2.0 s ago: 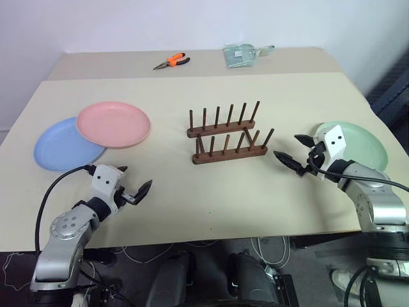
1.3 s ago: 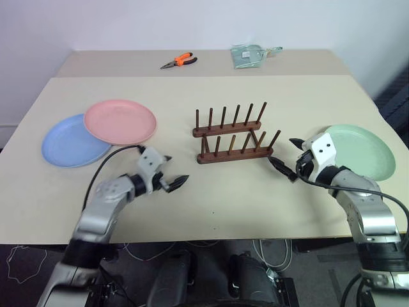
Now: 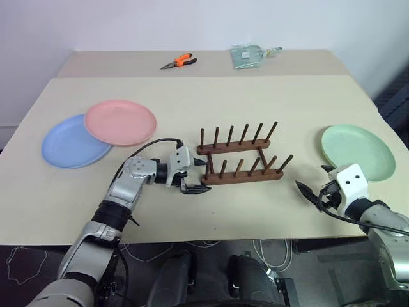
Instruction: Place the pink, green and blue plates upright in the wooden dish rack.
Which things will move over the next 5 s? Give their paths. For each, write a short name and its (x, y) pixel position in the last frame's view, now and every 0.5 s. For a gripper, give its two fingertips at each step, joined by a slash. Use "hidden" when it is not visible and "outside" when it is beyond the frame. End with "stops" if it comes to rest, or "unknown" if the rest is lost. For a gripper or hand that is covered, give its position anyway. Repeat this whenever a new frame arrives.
wooden dish rack: (241, 158) (244, 159) (240, 149) (235, 137) (236, 134) (234, 134) stops
pink plate: (120, 123) (125, 123) (122, 124) (118, 125) (119, 124) (117, 124) (146, 86) (206, 63) (259, 50) (276, 78) (276, 107)
blue plate: (78, 141) (83, 140) (79, 141) (75, 143) (76, 142) (72, 143) (74, 142) (73, 143) stops
left gripper: (208, 163)/(212, 188) (213, 195)/(215, 200) (177, 158)/(190, 161) (129, 120)/(155, 122) (46, 136)/(67, 123) (95, 135)/(100, 132) (113, 94)/(118, 91) (131, 78)/(145, 78) (135, 76)/(163, 79) (190, 133)/(209, 153) (203, 151)/(219, 175)
right gripper: (295, 180)/(321, 166) (277, 187)/(280, 184) (259, 180)/(266, 171) (243, 175)/(256, 160) (229, 179)/(245, 159) (231, 180)/(247, 159) (233, 145)/(252, 114) (236, 114)/(249, 92) (255, 92)/(261, 85) (266, 100)/(271, 98) (266, 114)/(277, 108)

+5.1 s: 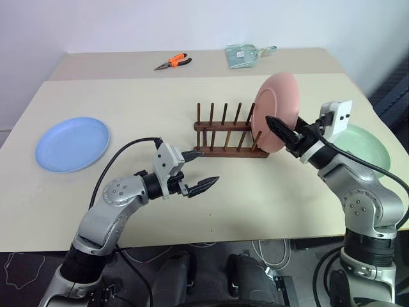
green plate: (353, 152) (357, 154) (356, 147) (338, 96) (281, 49) (244, 88) (242, 102) (241, 111) (240, 111) (239, 111) (236, 110)
blue plate: (72, 145) (75, 143) (73, 145) (76, 143) (78, 142) (73, 144) (72, 144) (72, 143) (85, 130) (146, 77) (174, 63)
left gripper: (203, 152)/(219, 177) (201, 155)/(217, 177) (200, 155)/(217, 177) (189, 152)/(207, 172) (174, 145)/(194, 163) (154, 141)/(175, 155) (106, 126)/(131, 130) (52, 135)/(72, 131) (67, 145)/(71, 144) (107, 87)/(112, 85) (121, 65)/(127, 62)
right gripper: (266, 116)/(279, 110) (303, 133)/(327, 118) (321, 168)/(335, 158) (321, 103)/(326, 101) (278, 43)/(285, 42) (233, 85)/(242, 75) (214, 102)/(229, 72) (194, 129)/(210, 87) (190, 147)/(202, 107) (186, 139)/(194, 103) (175, 122)/(174, 105)

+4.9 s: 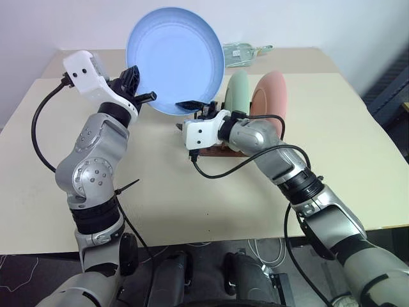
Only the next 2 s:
blue plate: (175, 61) (167, 68) (178, 38) (196, 86) (200, 106)
left gripper: (132, 67)/(137, 65) (78, 56)/(86, 49) (130, 137)/(148, 140) (169, 150)/(184, 160) (175, 155)/(189, 164)
right gripper: (176, 124)/(175, 104) (173, 115)/(171, 109) (172, 72)/(180, 69) (186, 93)/(195, 91) (182, 95)/(205, 87)

